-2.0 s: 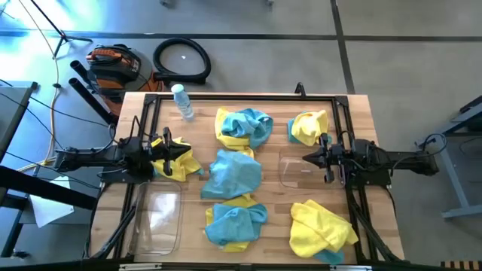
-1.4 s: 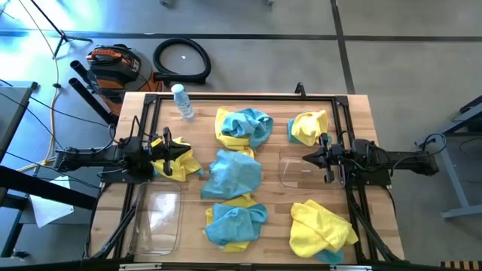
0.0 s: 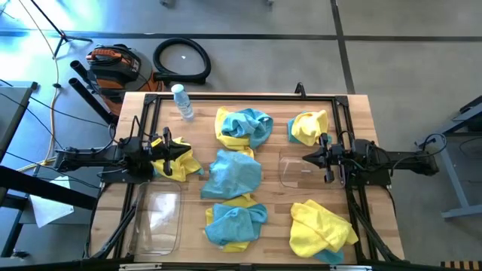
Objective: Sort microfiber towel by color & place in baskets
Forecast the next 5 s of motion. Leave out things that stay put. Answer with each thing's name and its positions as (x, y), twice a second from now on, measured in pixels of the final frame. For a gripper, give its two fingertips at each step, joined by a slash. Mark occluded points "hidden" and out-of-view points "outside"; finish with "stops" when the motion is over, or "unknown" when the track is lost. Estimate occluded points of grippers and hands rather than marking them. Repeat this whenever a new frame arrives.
robot's right gripper: (302, 158)/(302, 158) (302, 158)/(302, 158) (302, 158)/(302, 158) (302, 158)/(302, 158) (308, 136)/(308, 136) (313, 106)/(313, 106) (317, 111)/(324, 110) (308, 126)/(321, 124) (309, 128)/(316, 128) (317, 123)/(317, 123) (321, 117)/(321, 117)

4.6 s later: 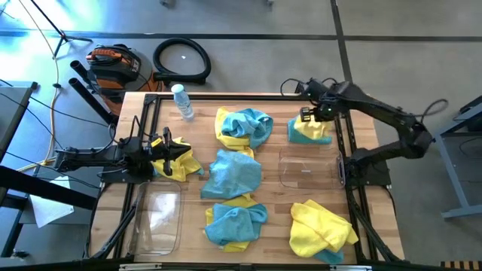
yellow microfiber towel: (313, 123) (311, 126) (311, 159) (304, 170) stops
robot's left gripper: (191, 148)/(191, 148) (191, 148)/(191, 148) (191, 148)/(191, 148) (191, 148)/(191, 148) (191, 148)/(191, 148) (191, 148)/(191, 148) (191, 148)/(191, 148) (191, 148)/(191, 148) (191, 148)/(191, 148) (190, 146)/(190, 146) (189, 137)/(189, 137)
robot's right gripper: (319, 119)/(319, 119) (321, 124)/(321, 124) (319, 156)/(319, 156) (310, 167)/(310, 167) (305, 170)/(311, 170) (305, 163)/(313, 164) (304, 174)/(307, 175) (303, 178)/(306, 178) (298, 165)/(301, 165) (301, 164)/(303, 163) (307, 160)/(307, 160)

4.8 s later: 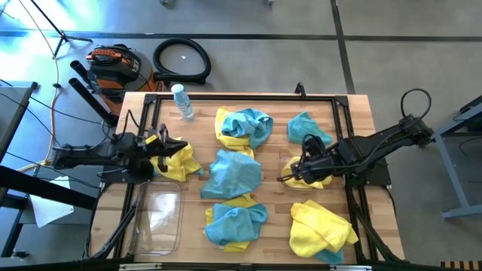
light blue microfiber towel: (232, 175) (232, 175) (232, 175) (232, 176) (228, 178) (222, 177) (195, 187) (157, 206) (142, 210) (134, 239) (145, 233)
robot's left gripper: (188, 144)/(188, 144) (207, 142)/(207, 142) (236, 154)/(236, 154) (238, 163)/(240, 168) (235, 176)/(236, 176) (220, 174)/(220, 174) (182, 185)/(182, 185) (132, 210)/(132, 210) (124, 208)/(124, 208) (120, 233)/(120, 233) (141, 212)/(141, 212)
robot's right gripper: (304, 163)/(304, 162) (305, 164)/(305, 164) (314, 160)/(314, 160) (315, 162)/(315, 162) (315, 162)/(315, 162) (314, 161)/(314, 161) (312, 155)/(312, 155) (312, 150)/(312, 150) stops

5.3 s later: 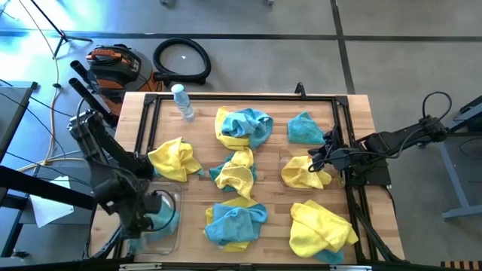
yellow microfiber towel: (236, 173) (236, 173) (236, 173) (236, 173) (236, 173) (236, 173) (236, 173) (236, 173) (239, 169) (254, 150) (285, 151)
robot's left gripper: (145, 214)/(145, 214) (160, 212)/(160, 212) (162, 212)/(163, 214) (157, 211)/(158, 216) (159, 200)/(159, 205) (169, 185)/(169, 190) (173, 181)/(173, 185) (173, 181)/(173, 184) (174, 179)/(174, 183) stops
robot's right gripper: (308, 152)/(308, 152) (308, 152)/(308, 152) (308, 152)/(308, 152) (308, 150)/(308, 150) (286, 151)/(286, 151) (250, 156)/(250, 156) (241, 164)/(242, 161) (240, 173)/(243, 164) (242, 165)/(242, 163) (270, 139)/(270, 139) (302, 148)/(302, 148)

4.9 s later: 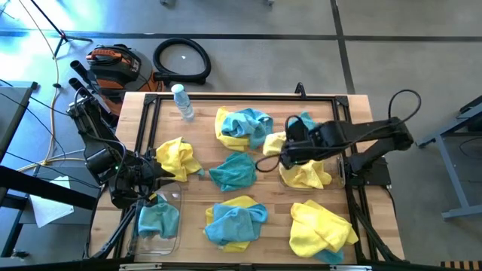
yellow microfiber towel: (282, 149) (296, 161) (297, 166) stops
blue microfiber towel: (249, 126) (249, 126) (249, 126) (249, 126) (249, 126) (249, 126) (249, 126) (250, 126) (249, 127) (246, 127) (225, 139)
robot's left gripper: (175, 177)/(176, 180) (176, 177)/(176, 180) (176, 177)/(176, 180) (176, 177)/(176, 180) (187, 171)/(188, 175) (222, 161)/(223, 164) (248, 135)/(249, 138) (244, 116)/(247, 123) (241, 122)/(242, 128) (231, 125)/(231, 125) (217, 124)/(217, 124)
robot's right gripper: (295, 145)/(295, 145) (302, 159)/(302, 159) (290, 169)/(290, 169) (286, 173)/(291, 171) (287, 170)/(293, 168) (313, 161)/(319, 157) (318, 155)/(322, 151) (317, 147)/(323, 145) (317, 140)/(323, 139) stops

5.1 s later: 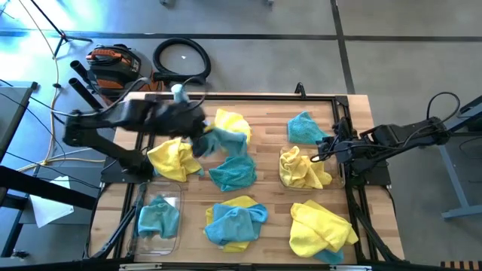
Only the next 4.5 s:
blue microfiber towel: (220, 142) (194, 180) (167, 193) (160, 195) (153, 198) (158, 206) (159, 211) (155, 214) stops
robot's left gripper: (211, 129)/(211, 129) (185, 171)/(185, 171) (153, 186)/(153, 186) (123, 196)/(123, 196) (140, 191)/(140, 191) (147, 214)/(147, 214) (169, 207)/(169, 207) (166, 207)/(166, 208) (162, 208)/(164, 215) (163, 207)/(166, 213)

